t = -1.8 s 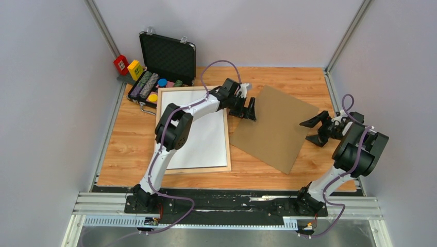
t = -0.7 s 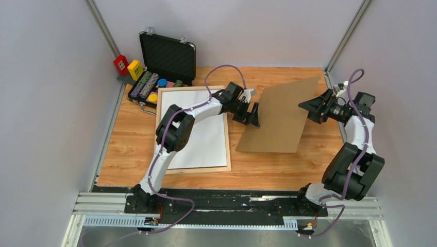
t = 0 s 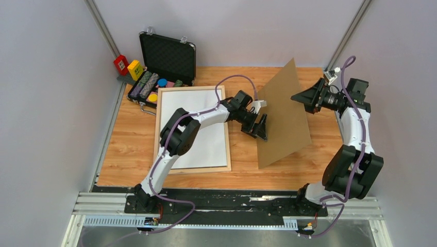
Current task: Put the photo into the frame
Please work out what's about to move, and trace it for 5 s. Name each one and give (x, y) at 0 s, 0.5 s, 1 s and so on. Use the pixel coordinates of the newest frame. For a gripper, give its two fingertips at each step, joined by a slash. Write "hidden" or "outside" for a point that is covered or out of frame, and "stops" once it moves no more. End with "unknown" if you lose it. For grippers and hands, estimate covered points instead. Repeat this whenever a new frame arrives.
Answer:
brown backing board: (280, 115) (277, 114) (276, 114) (277, 114) (275, 113) (273, 112) (271, 112) (270, 112) (267, 111) (264, 111) (260, 112)
robot's left gripper: (257, 138)/(267, 140) (255, 133)/(266, 135) (255, 122)/(266, 123) (253, 120)/(265, 121) (261, 105)/(272, 102) (265, 89)/(276, 83) (265, 84)/(277, 78) (264, 86)/(276, 79) (262, 92)/(274, 84) stops
robot's right gripper: (291, 97)/(293, 103) (285, 95)/(288, 101) (283, 95)/(287, 100) (283, 93)/(289, 98) (279, 93)/(284, 97) (277, 92)/(282, 97) (274, 94)/(281, 97) (271, 96)/(278, 99) (266, 98)/(273, 100) (262, 100)/(268, 102) (262, 103)/(266, 104)

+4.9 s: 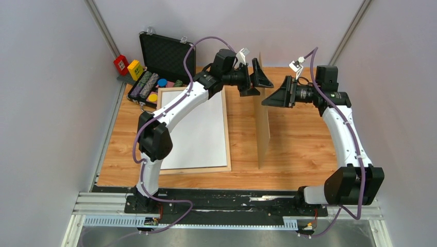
brown backing board: (262, 111) (256, 113) (251, 116) (245, 118) (240, 119) (234, 121) (220, 107) (190, 93) (166, 86) (159, 84) (158, 84)
robot's left gripper: (261, 93)/(273, 86) (254, 97)/(268, 91) (246, 98)/(258, 96) (243, 101)/(252, 99) (236, 108)/(238, 108) (227, 109)/(227, 109) (208, 97)/(208, 97) (174, 88)/(174, 88) (141, 80)/(141, 80) (138, 81)/(138, 81) (138, 81)/(138, 81)
robot's right gripper: (262, 102)/(266, 103) (264, 107)/(268, 107) (272, 109)/(279, 114) (263, 120)/(270, 127) (262, 120)/(268, 127) (268, 115)/(275, 121) (269, 110)/(277, 114) (248, 110)/(257, 111) (227, 112)/(237, 113) (221, 116)/(229, 117) (221, 119)/(224, 119)

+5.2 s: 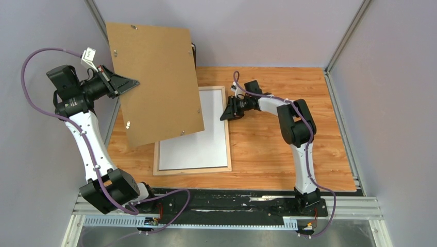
brown backing board: (158, 84) (157, 86) (156, 88) (156, 89) (158, 93) (176, 97) (204, 99) (220, 105) (232, 108) (247, 117) (248, 117)
wooden picture frame with white sheet: (194, 130) (197, 134) (205, 136) (222, 135) (237, 135) (243, 133) (248, 129) stops
robot's left gripper: (138, 81)/(138, 81) (138, 83)/(138, 83) (138, 86)/(138, 86) (139, 87)/(139, 87) (141, 90)/(141, 90) (159, 94)/(159, 94) (188, 93)/(188, 93) (205, 97)/(205, 97) (216, 99)/(216, 99) (230, 106)/(230, 106) (232, 106)/(232, 106)
robot's right gripper: (221, 119)/(224, 120) (223, 117)/(226, 118) (231, 117)/(234, 117) (248, 115)/(251, 116) (264, 116)/(267, 117) (270, 116)/(273, 118) (278, 116)/(281, 118) (278, 117)/(281, 120) (283, 114)/(290, 120) (286, 111)/(294, 116) (287, 112)/(295, 116)

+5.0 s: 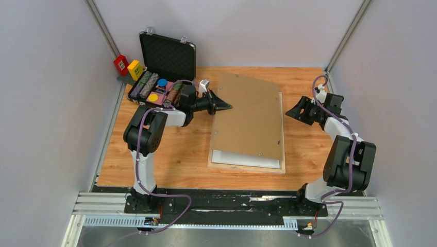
robot's left gripper: (232, 106)/(232, 106) (234, 110)/(234, 110) (233, 112)/(233, 112) (233, 112)/(233, 112) (234, 113)/(234, 113) stops

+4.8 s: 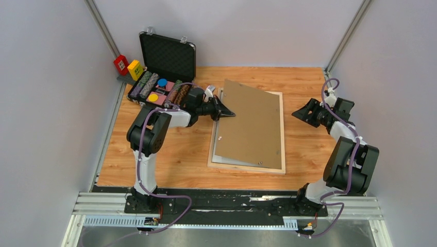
robot's left gripper: (235, 115)/(235, 115) (232, 120)/(235, 117) (231, 124)/(239, 116) (230, 127)/(241, 119) (229, 127)/(240, 121) (228, 127)/(240, 122) (229, 126)/(242, 122) (228, 126)/(242, 123) (227, 126)/(242, 124) stops

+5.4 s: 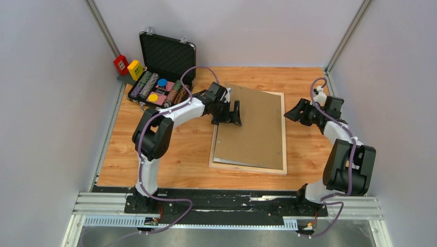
robot's left gripper: (226, 126)/(241, 125) (226, 127)/(241, 127) (226, 127)/(241, 127) (225, 127)/(240, 127) (223, 127)/(238, 129) (221, 123)/(237, 125) (220, 118)/(236, 120) (218, 115)/(234, 118) (223, 99)/(238, 106) (224, 92)/(238, 99) (221, 94)/(236, 101)
robot's right gripper: (285, 114)/(293, 117) (271, 118)/(280, 118) (269, 124)/(277, 125) (271, 122)/(279, 123) (272, 122)/(280, 123) (272, 121)/(280, 122) (272, 122)/(280, 123) (271, 121)/(280, 122) (273, 115)/(285, 115) stops

